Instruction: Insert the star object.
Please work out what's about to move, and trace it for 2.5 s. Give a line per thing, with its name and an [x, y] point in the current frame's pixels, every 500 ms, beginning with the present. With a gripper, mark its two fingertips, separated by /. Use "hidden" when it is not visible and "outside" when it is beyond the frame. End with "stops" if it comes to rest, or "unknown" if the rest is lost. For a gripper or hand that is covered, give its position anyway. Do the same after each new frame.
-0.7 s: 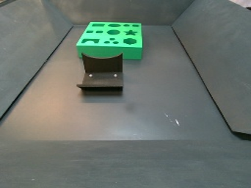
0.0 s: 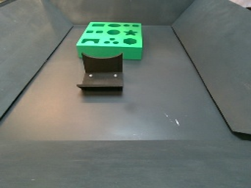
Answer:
brown star peg: hidden hidden [131, 12] [132, 17] [133, 22] [134, 26]
robot gripper: outside outside [125, 10]/[138, 10] [126, 15]/[139, 15] [127, 21]/[139, 21] [127, 24]/[140, 24]

